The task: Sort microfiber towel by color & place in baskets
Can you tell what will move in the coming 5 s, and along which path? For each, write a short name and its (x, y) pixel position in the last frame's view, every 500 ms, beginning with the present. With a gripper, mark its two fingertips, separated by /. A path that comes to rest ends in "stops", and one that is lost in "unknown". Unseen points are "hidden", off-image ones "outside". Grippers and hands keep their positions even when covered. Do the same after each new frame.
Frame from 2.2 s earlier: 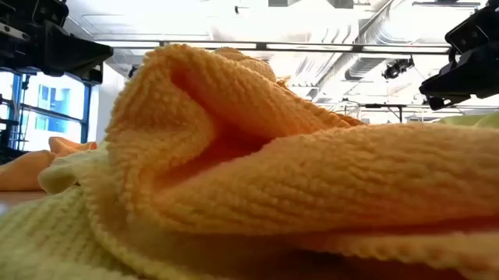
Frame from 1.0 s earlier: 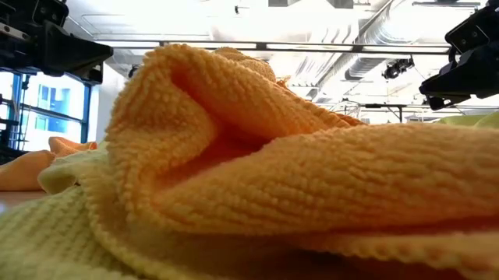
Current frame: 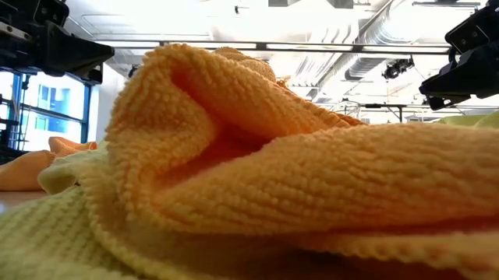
robot's left gripper: (112, 53)/(112, 53) (139, 49)/(139, 49) (161, 39)/(164, 38) (155, 88)/(169, 87) (143, 131)/(158, 133) (138, 149)/(153, 152) (149, 144)/(150, 144) (166, 76)/(166, 76) (221, 32)/(221, 32) (257, 83)/(257, 83) (265, 143)/(265, 143)

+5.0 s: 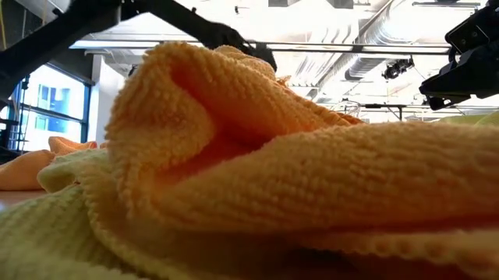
robot's left gripper: (265, 143)/(265, 143) (257, 161)/(257, 161) (263, 158)/(267, 157) (268, 141)/(276, 138) (260, 138)/(268, 138) (264, 160)/(272, 158) (264, 126)/(272, 125) (262, 146)/(270, 145) (266, 158)/(274, 156) (278, 127)/(285, 125) (260, 85)/(266, 84)

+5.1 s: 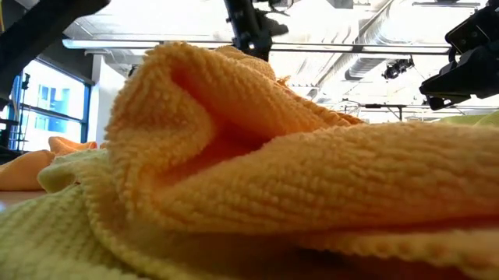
robot's left gripper: (257, 79)/(263, 78) (241, 71)/(246, 71) (234, 67)/(237, 68) (193, 78)/(195, 78) (164, 63)/(165, 62) (149, 57)/(150, 55) (150, 59)/(150, 58) (159, 47)/(158, 46) (155, 36)/(153, 34) (122, 32)/(120, 29) (117, 25)/(114, 21)
robot's right gripper: (423, 92)/(423, 92) (423, 92)/(423, 92) (423, 92)/(423, 92) (423, 92)/(423, 92) (422, 91)/(422, 91) (418, 89)/(418, 89) (404, 54)/(404, 54) (353, 38)/(353, 38) (302, 5)/(302, 5) outside (254, 42)/(263, 71)

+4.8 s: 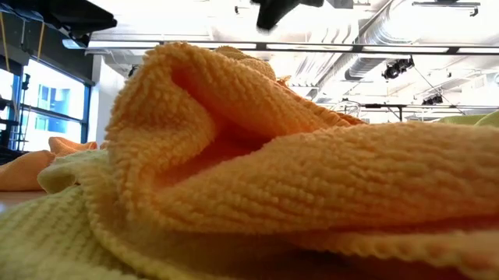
orange microfiber towel: (300, 159) (305, 156) (327, 124) (266, 82) (253, 68) (253, 99) (243, 130) (238, 150) stops
yellow microfiber towel: (160, 226) (160, 225) (164, 222) (238, 202) (193, 210) stops
robot's right gripper: (263, 10)/(268, 34) (237, 70)/(249, 97) (236, 38)/(238, 40) outside outside (266, 17)/(266, 17) (243, 86)/(243, 86) (256, 168)/(256, 168) (244, 149)/(256, 153) (275, 88)/(289, 95) (358, 96)/(365, 102)

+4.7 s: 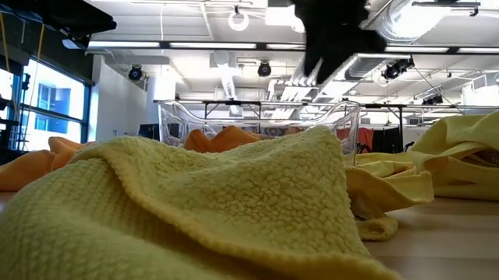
orange microfiber towel: hidden hidden hidden hidden hidden hidden hidden hidden (155, 141) (211, 121) (266, 101)
robot's left gripper: (116, 26)/(114, 23) (122, 36)/(120, 33) (136, 53)/(136, 47) (140, 88)/(151, 83) (167, 103)/(182, 98) (140, 139)/(157, 141) (130, 160)/(146, 164) (137, 163)/(137, 163) (165, 98)/(165, 98) (211, 20)/(211, 20) (267, 43)/(267, 43)
robot's right gripper: (311, 77)/(321, 83) (365, 97)/(368, 103) (381, 118)/(383, 124) (391, 121)/(389, 125) (390, 95)/(386, 99) (393, 107)/(389, 112) stops

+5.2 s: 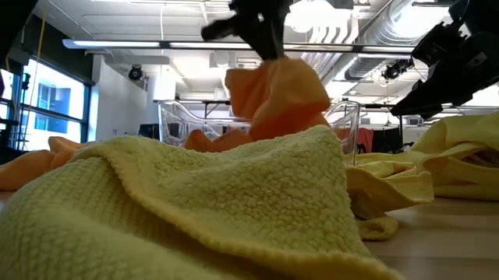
orange microfiber towel: (282, 107) (293, 133) (300, 137) (299, 141) stops
yellow microfiber towel: (463, 154) (463, 154) (463, 154) (463, 154) (463, 154) (463, 154) (463, 154) (463, 154) (463, 154) (463, 155) (460, 165)
robot's left gripper: (278, 74)/(278, 74) (308, 134)/(308, 134) (308, 158)/(320, 157) (306, 120)/(322, 116) (300, 144)/(317, 139) (296, 150)/(311, 147) (294, 103)/(303, 102) (245, 99)/(250, 100) (208, 71)/(211, 66) (196, 75)/(199, 70) (196, 73)/(197, 66)
robot's right gripper: (396, 108)/(392, 113) (396, 107)/(391, 112) (396, 107)/(391, 112) (396, 107)/(391, 112) (396, 108)/(391, 112) (397, 110)/(392, 114) (398, 105)/(394, 111) (376, 78)/(373, 85) (413, 80)/(410, 89) (484, 124)/(468, 133) (470, 159)/(464, 160)

